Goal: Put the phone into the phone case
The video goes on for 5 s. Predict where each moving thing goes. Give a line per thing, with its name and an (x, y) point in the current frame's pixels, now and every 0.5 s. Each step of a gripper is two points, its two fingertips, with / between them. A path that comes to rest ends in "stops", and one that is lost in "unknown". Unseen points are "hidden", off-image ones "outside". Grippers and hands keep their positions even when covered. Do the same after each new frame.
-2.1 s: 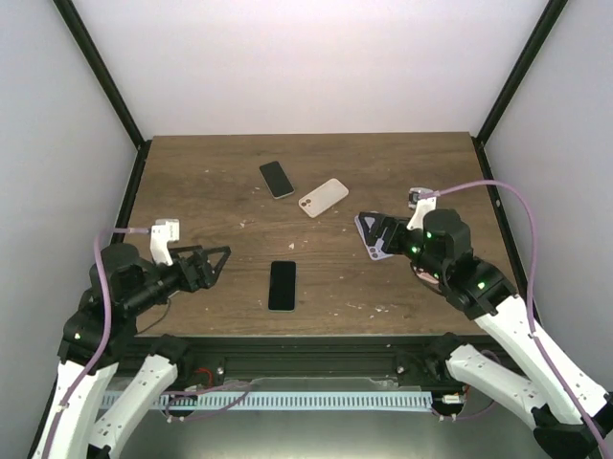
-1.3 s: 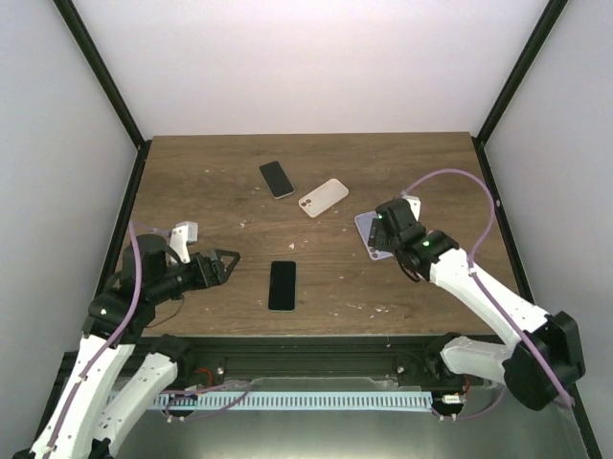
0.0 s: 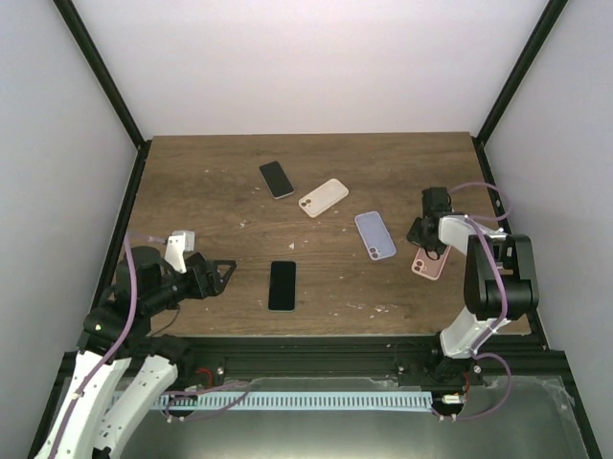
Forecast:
pink phone case: (431, 258) (416, 253) (355, 269) (345, 287) stops
black phone: (282, 286) (282, 286) (282, 286) (282, 286) (282, 286) (282, 286) (285, 286) (291, 286) (294, 287) (306, 290) (330, 287)
robot's left gripper: (209, 264)/(235, 263) (204, 265)/(232, 262) (203, 265)/(232, 263) (198, 261)/(226, 262) (196, 261)/(225, 261) (192, 261)/(221, 261) (191, 261)/(220, 261) (190, 261)/(219, 261) (190, 261)/(219, 260) (203, 265)/(231, 258) (221, 276)/(246, 266)
robot's right gripper: (423, 241)/(424, 241) (413, 232)/(413, 232) (351, 256)/(351, 256) (322, 278)/(329, 278) (280, 272)/(310, 275) (265, 281)/(300, 282) (269, 281)/(301, 280) (277, 283)/(306, 281) (279, 284)/(305, 281) (289, 287)/(316, 281) (317, 283)/(343, 275)

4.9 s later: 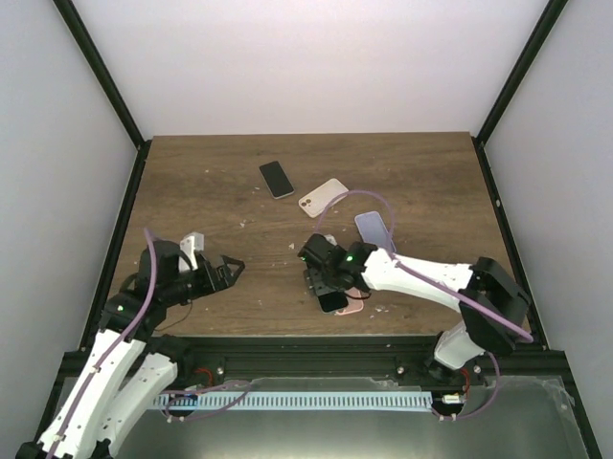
pink phone case: (343, 289) (343, 289) (343, 289) (343, 289) (343, 288) (343, 287) (339, 288) (327, 293) (321, 294) (313, 293) (306, 291)
black phone: (328, 287) (343, 288) (343, 288) (343, 288) (343, 287) (343, 286) (339, 287) (327, 292) (321, 293) (313, 292) (306, 290)
robot's left gripper: (218, 275)/(244, 265) (228, 277)/(251, 266) (229, 280)/(252, 269) (230, 281)/(252, 270) (231, 281)/(253, 270) (235, 281)/(256, 271) (245, 283)/(262, 275) (259, 286)/(276, 279) (268, 289)/(283, 282) (278, 292)/(291, 286) (288, 301)/(299, 296)
robot's right gripper: (312, 283)/(338, 275) (328, 285)/(354, 278) (330, 284)/(356, 278) (330, 284)/(356, 278) (329, 284)/(361, 278) (342, 282)/(367, 280) (338, 286)/(356, 285) (321, 291)/(338, 292) (334, 305)/(348, 306) (325, 304)/(330, 305) (319, 301)/(323, 302)

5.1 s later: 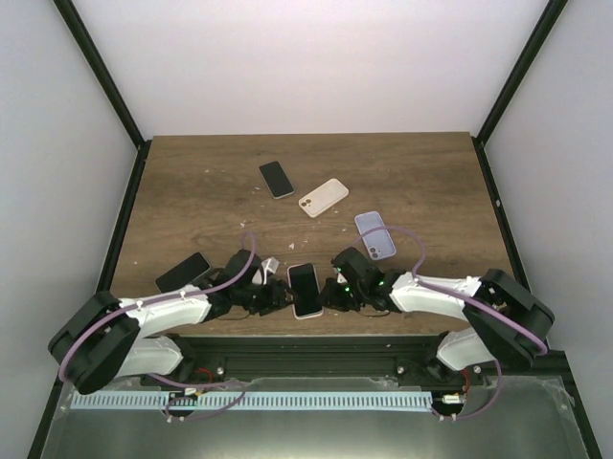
pink phone case: (305, 291) (305, 291) (305, 291) (304, 291) (300, 291) (295, 291) (292, 290) (289, 290) (285, 291) stops
black phone: (305, 290) (305, 290) (305, 290) (304, 290) (300, 290) (295, 290) (292, 289) (289, 289) (285, 290) stops
robot's left gripper: (289, 304)/(301, 299) (293, 309)/(300, 306) (292, 306)/(293, 306) (282, 288)/(289, 284) (283, 293)/(290, 289) (283, 299)/(287, 297) (282, 299)/(284, 298) (279, 301)/(281, 300) (276, 302)/(279, 300) (274, 302)/(277, 301) (270, 303)/(273, 301)
robot's right gripper: (317, 301)/(320, 302) (317, 303)/(321, 304) (315, 301)/(325, 303) (312, 293)/(324, 295) (302, 290)/(315, 293) (296, 285)/(308, 289) (294, 285)/(311, 290) (288, 284)/(303, 289) (287, 285)/(299, 290) (286, 286)/(298, 291) (281, 284)/(290, 289)

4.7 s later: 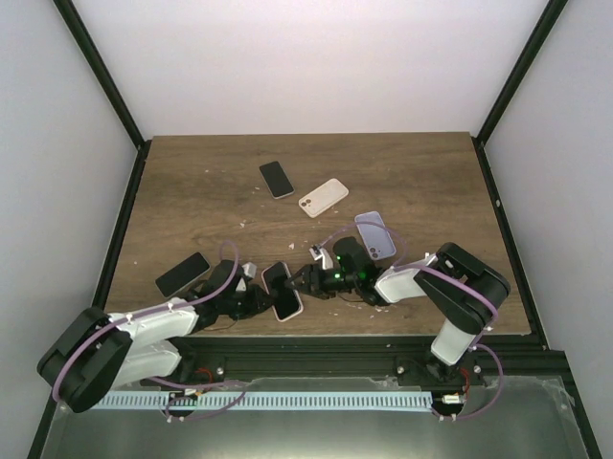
pink phone case: (283, 292) (280, 292) (280, 292) (280, 277) (273, 267) (270, 273) (275, 283) (279, 288) (278, 277) (275, 265) (279, 263)
black phone: (283, 291) (280, 291) (280, 292) (280, 277) (273, 267) (270, 273) (275, 283) (279, 288) (278, 277) (275, 265) (279, 263)
robot's left gripper: (273, 302)/(276, 301) (269, 303)/(273, 301) (267, 303)/(273, 300) (260, 284)/(273, 276) (266, 272)/(269, 269) (271, 276)/(271, 276) (279, 289)/(279, 289) (280, 292)/(280, 293) (279, 283)/(279, 283) (277, 267)/(278, 267) (282, 266)/(282, 266)
robot's right gripper: (284, 285)/(295, 290) (280, 294)/(288, 298) (285, 298)/(288, 300) (287, 286)/(289, 286) (285, 275)/(286, 275) (280, 281)/(282, 279) (280, 264)/(285, 262) (288, 261)/(289, 261) (291, 272)/(297, 272) (291, 293)/(292, 293) (293, 292)/(296, 290)

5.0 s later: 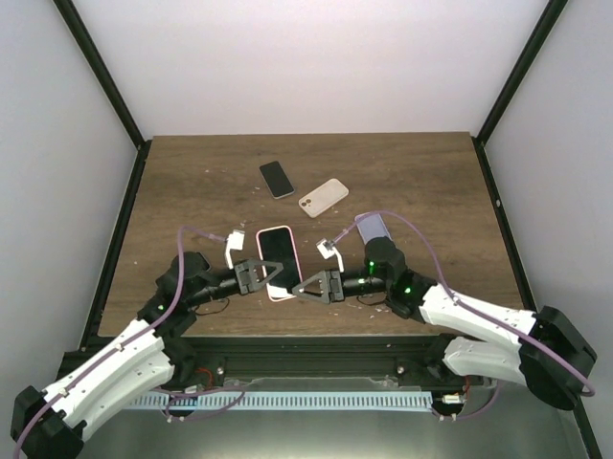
pink phone case: (280, 263) (279, 270) (280, 269) (287, 264) (294, 259) (296, 257) stops
black phone: (280, 263) (279, 270) (280, 269) (287, 264) (294, 258) (296, 256) stops
robot's left gripper: (282, 266)/(282, 266) (281, 273)/(282, 273) (279, 273)/(283, 272) (259, 259)/(277, 261) (252, 265)/(274, 268) (251, 268)/(273, 269) (249, 268)/(273, 265) (228, 257)/(251, 238) (197, 265)/(201, 235) (184, 278)/(175, 250) (189, 280)/(175, 258)
robot's right gripper: (293, 292)/(297, 290) (292, 287)/(293, 287) (293, 284)/(294, 284) (312, 263)/(314, 263) (306, 270)/(308, 270) (303, 266)/(306, 267) (304, 259)/(318, 265) (309, 253)/(332, 257) (316, 255)/(338, 257) (318, 258)/(342, 259) (321, 259)/(346, 260)

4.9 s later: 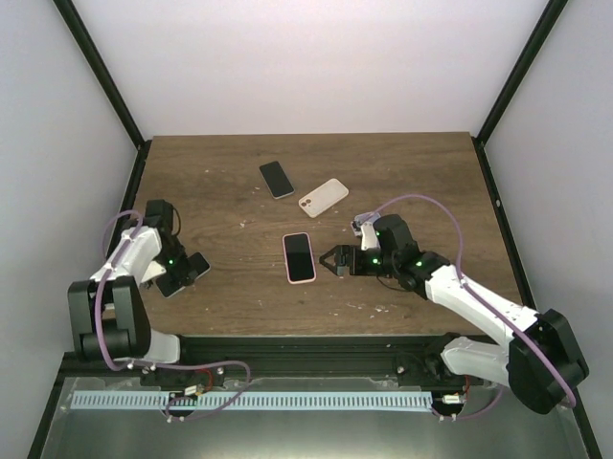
black phone with silver edge: (183, 274) (183, 274) (183, 274) (184, 274) (183, 275) (182, 275) (182, 275) (181, 274) (196, 272) (215, 270) (218, 269)
lavender phone case: (375, 235) (375, 235) (375, 235) (375, 235) (375, 235) (375, 235) (375, 235) hidden (375, 235) (375, 235) (354, 235)
robot's left gripper: (190, 281)/(177, 259) (187, 279)/(174, 258) (190, 280)/(178, 259) (190, 281)/(178, 258) (186, 281)/(176, 254) (183, 283)/(174, 256) (187, 287)/(179, 260) (186, 282)/(180, 261) (196, 282)/(199, 260) (210, 278)/(223, 256) (219, 272)/(237, 252)
robot's right gripper: (321, 260)/(345, 261) (321, 257)/(347, 257) (321, 256)/(346, 257) (321, 256)/(347, 256) (321, 256)/(347, 256) (321, 255)/(346, 256) (320, 256)/(346, 257) (322, 254)/(350, 254) (352, 231)/(379, 235) (382, 226)/(393, 228) (381, 238)/(381, 238)

